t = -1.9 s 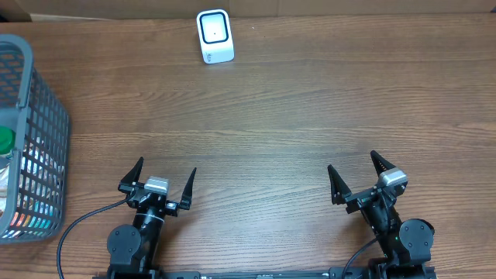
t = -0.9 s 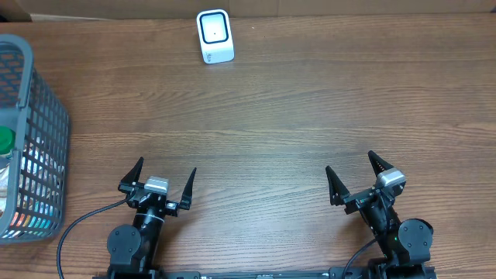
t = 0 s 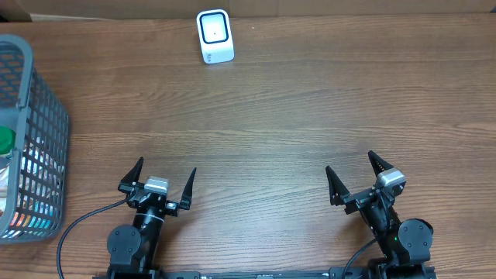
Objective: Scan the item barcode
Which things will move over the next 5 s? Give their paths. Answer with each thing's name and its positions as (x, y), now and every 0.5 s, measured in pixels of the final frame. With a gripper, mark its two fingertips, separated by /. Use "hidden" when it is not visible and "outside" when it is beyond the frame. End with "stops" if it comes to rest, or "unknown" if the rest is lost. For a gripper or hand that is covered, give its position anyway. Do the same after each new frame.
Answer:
robot's left gripper: (144, 159)/(186, 168) (144, 159)/(186, 168) (144, 159)/(186, 168) (144, 159)/(186, 168) (144, 159)/(186, 168) (144, 159)/(186, 168) (143, 158)/(185, 167) (131, 127)/(178, 138) (134, 81)/(182, 96) (99, 87)/(150, 83) outside/(6, 84)

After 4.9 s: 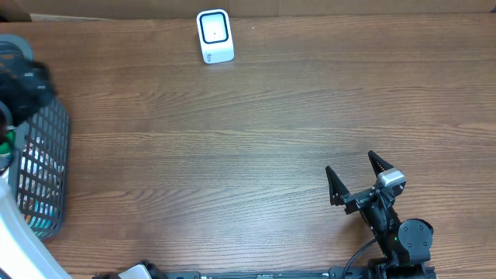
small jar with green lid: (3, 142) (3, 142) (3, 142) (3, 142) (3, 142) hidden hidden hidden hidden (184, 90) (235, 117)
robot's left gripper: outside/(29, 77) outside outside outside outside outside/(18, 132) (4, 141)/(22, 129) outside outside (139, 70)/(163, 68) (225, 104)/(245, 106)

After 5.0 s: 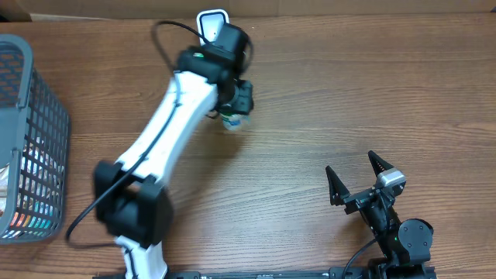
small jar with green lid: (235, 117) (257, 132) (265, 137) stops
robot's left gripper: (225, 104)/(245, 106) (254, 127)/(272, 128) (249, 123)/(284, 123) (216, 79)/(257, 76) (29, 87)/(74, 56) outside outside outside/(14, 197) (9, 225)/(21, 210) (10, 227)/(23, 211) (18, 221)/(18, 221)

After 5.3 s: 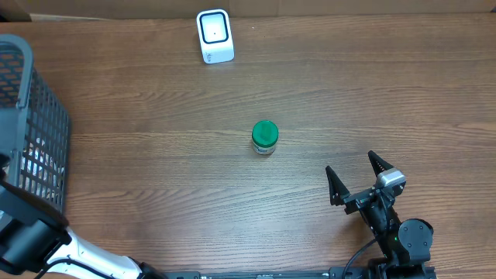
robot's left gripper: outside outside (165, 97)/(165, 97) (226, 128)/(226, 128) (214, 120)/(235, 131) (81, 82)/(105, 74) outside outside/(5, 184) (22, 230)/(38, 203) (39, 223)/(40, 222) (20, 211)/(21, 210)

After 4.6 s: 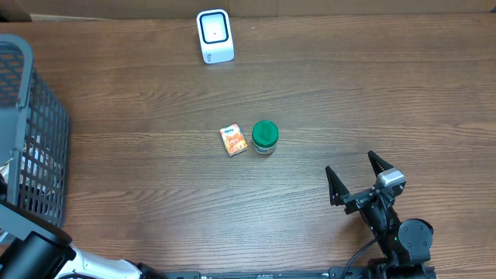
teal tissue pack: hidden hidden hidden (148, 94) (213, 130) (228, 139) stops
robot's left gripper: (39, 223)/(40, 222) outside outside (168, 87)/(169, 87) (214, 126)/(215, 126) (222, 136)/(232, 135) (211, 132)/(238, 132) (163, 89)/(207, 84) (96, 93)/(141, 77) (3, 78)/(55, 47) outside

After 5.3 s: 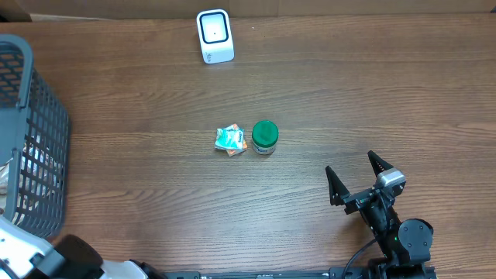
crinkled beige and white pouch: (19, 177) (19, 177) (19, 177) (18, 178) (17, 178) (16, 179) (12, 177) (8, 176) (16, 154) (25, 132) (126, 122)
robot's left gripper: outside outside outside/(17, 147) outside/(25, 146) (16, 175)/(49, 152) (29, 168)/(38, 161) (33, 173)/(41, 168) (16, 165)/(23, 159) outside outside/(9, 84) (135, 93)/(143, 92)

